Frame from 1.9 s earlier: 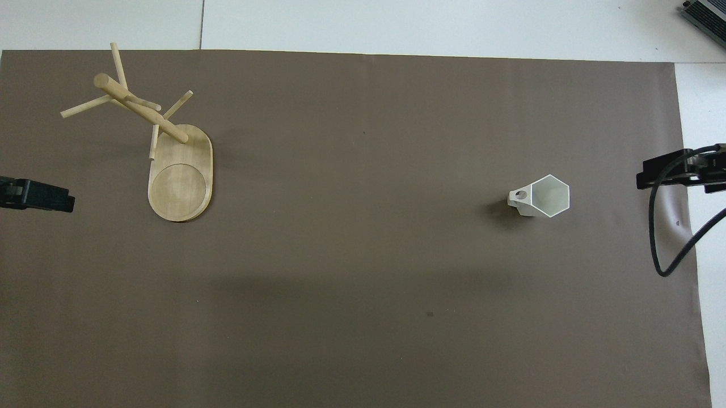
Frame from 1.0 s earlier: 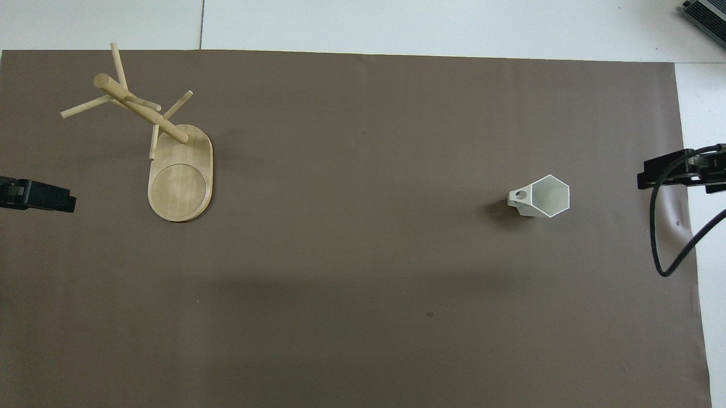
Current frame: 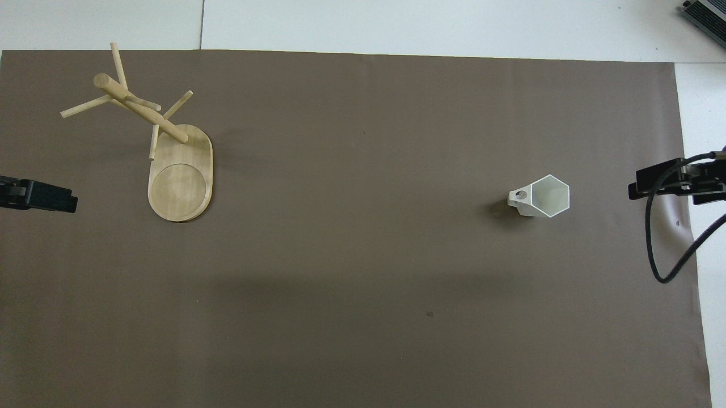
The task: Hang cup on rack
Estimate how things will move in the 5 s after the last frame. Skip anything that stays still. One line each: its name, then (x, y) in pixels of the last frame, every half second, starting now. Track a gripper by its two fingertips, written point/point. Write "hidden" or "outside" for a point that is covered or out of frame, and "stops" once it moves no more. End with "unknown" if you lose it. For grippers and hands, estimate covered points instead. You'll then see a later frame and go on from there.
robot's right gripper: (694, 197)/(634, 192) (695, 182)/(635, 177) (691, 174)/(634, 172) (648, 183)/(598, 181) (612, 186)/(568, 185) (593, 189)/(552, 188) (590, 193)/(550, 191) (589, 196)/(549, 191) (586, 200)/(547, 194) (579, 200)/(549, 195) (566, 198)/(559, 197)

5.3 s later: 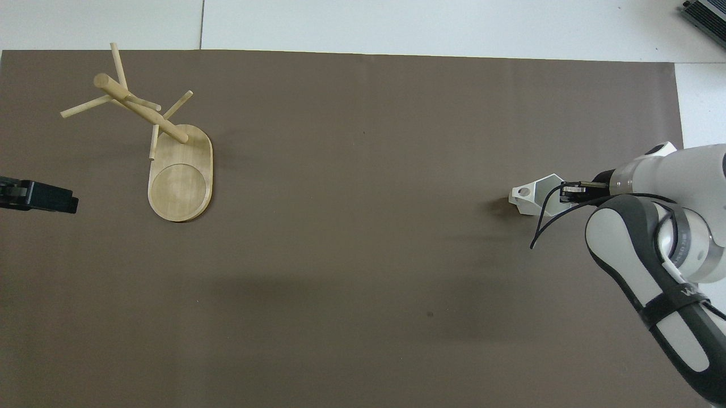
white hexagonal cup: (543, 195) (541, 186) (494, 158) (417, 158) (357, 168) (319, 166) (283, 163) (266, 177) (253, 188) (245, 195) (245, 195)
robot's left gripper: (68, 206)/(3, 200) (68, 206)/(3, 200) (65, 210)/outside (65, 218)/outside (89, 232)/(35, 278) (120, 233)/(86, 294) (128, 215)/(123, 281) (118, 185)/(127, 248) (143, 166)/(157, 225) (201, 177)/(210, 240) (217, 174)/(227, 238)
robot's right gripper: (564, 198)/(561, 197) (563, 189)/(561, 188) (525, 157)/(523, 156) (434, 164)/(433, 163) (386, 174)/(384, 173) (355, 165)/(353, 164) (318, 172)/(316, 171) (303, 184)/(301, 183) (292, 193)/(290, 193) (284, 201)/(282, 200) (287, 197)/(285, 197)

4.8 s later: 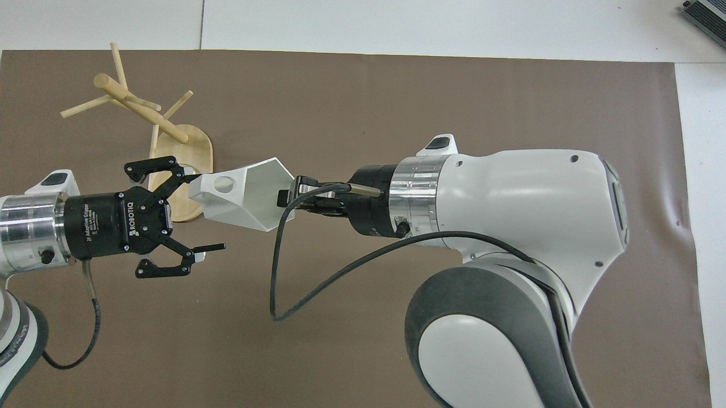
white hexagonal cup: (245, 195) (245, 195) (245, 195) (246, 193) (246, 192) (238, 184) (231, 181) (219, 182) (198, 161) (207, 155) (203, 147)
robot's left gripper: (213, 179)/(221, 243) (218, 162)/(232, 225) (217, 160)/(232, 223) (232, 166)/(245, 223) (238, 170)/(248, 220) (229, 165)/(241, 214) (222, 169)/(234, 215) (208, 174)/(221, 216) (182, 166)/(204, 195) (191, 166)/(218, 187) (184, 159)/(214, 174)
robot's right gripper: (284, 200)/(282, 199) (284, 200)/(282, 199) (285, 199)/(282, 198) (285, 198)/(283, 197) (286, 196)/(284, 195) (289, 199)/(277, 196) (302, 198)/(278, 192) (370, 173)/(339, 165) (512, 168)/(466, 161) (599, 173)/(546, 175) (631, 176)/(575, 179)

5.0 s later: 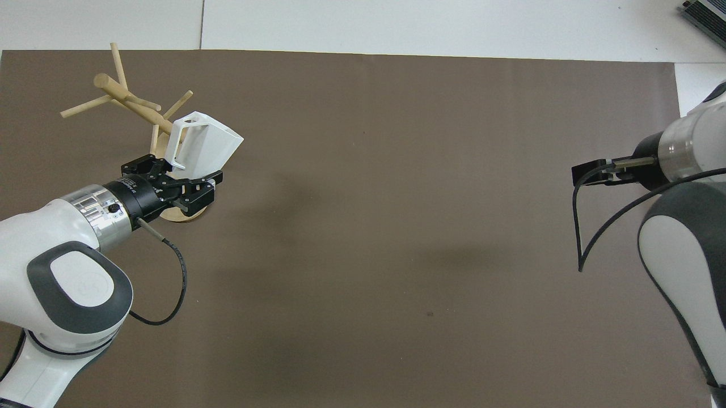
white hexagonal cup: (203, 146) (200, 136) (192, 128) (186, 117) (181, 114) (176, 111) (167, 110) stops
robot's left gripper: (186, 159)/(216, 174) (185, 150)/(216, 164) (178, 144)/(209, 157) (173, 133)/(205, 145) (167, 131)/(199, 142) (162, 128)/(194, 139) (154, 127)/(186, 137) (151, 128)/(183, 138) (147, 128)/(179, 137) (147, 128)/(179, 137) (137, 127)/(179, 139)
robot's right gripper: (634, 176)/(577, 179) (655, 183)/(595, 185) (673, 172)/(611, 173) (682, 171)/(618, 171) stops

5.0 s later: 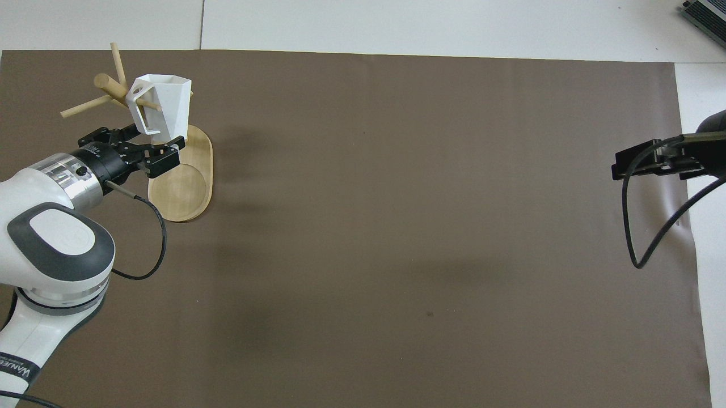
robot's left gripper: (138, 127)/(179, 140) (135, 126)/(177, 140) (139, 132)/(178, 151) (136, 143)/(173, 170) (130, 163)/(158, 205) (108, 174)/(121, 224) (94, 167)/(91, 221) (76, 158)/(60, 212) (72, 162)/(34, 206) (57, 183)/outside (84, 206)/(17, 207)

